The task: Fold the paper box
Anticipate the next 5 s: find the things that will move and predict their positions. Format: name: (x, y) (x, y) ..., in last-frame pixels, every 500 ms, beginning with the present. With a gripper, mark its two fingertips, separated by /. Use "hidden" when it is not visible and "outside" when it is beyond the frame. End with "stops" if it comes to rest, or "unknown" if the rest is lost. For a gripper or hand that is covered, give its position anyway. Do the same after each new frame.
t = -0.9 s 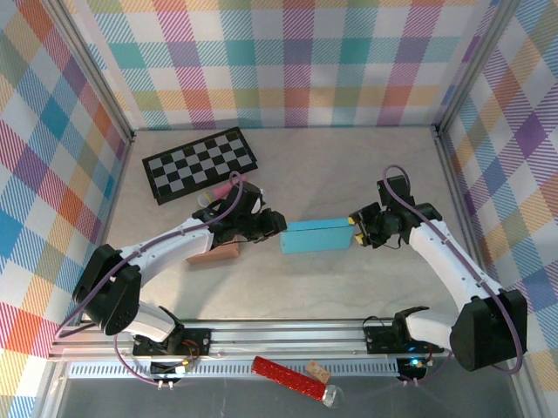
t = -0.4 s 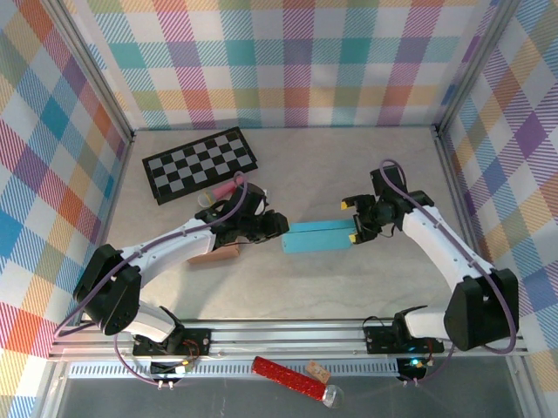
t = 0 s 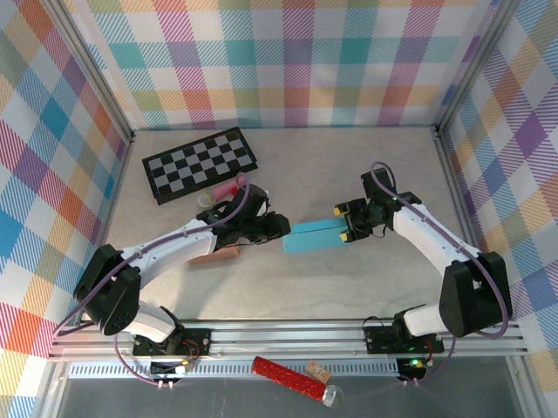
teal paper box: (317, 235) (307, 228) (290, 222) stops
robot's left gripper: (282, 233)/(289, 230) (268, 236)/(282, 232) (251, 230)/(265, 225) (254, 219)/(267, 214) (220, 197)/(248, 186) (162, 209)/(195, 199) (157, 214)/(189, 205) (159, 215)/(190, 206) (162, 212)/(191, 205) (164, 220)/(193, 212) (165, 213)/(194, 205)
robot's right gripper: (336, 216)/(341, 233) (325, 204)/(330, 215) (316, 204)/(324, 220) (322, 201)/(332, 212) (354, 191)/(383, 203) (375, 218)/(407, 221) (371, 206)/(401, 208) (374, 201)/(403, 203) stops

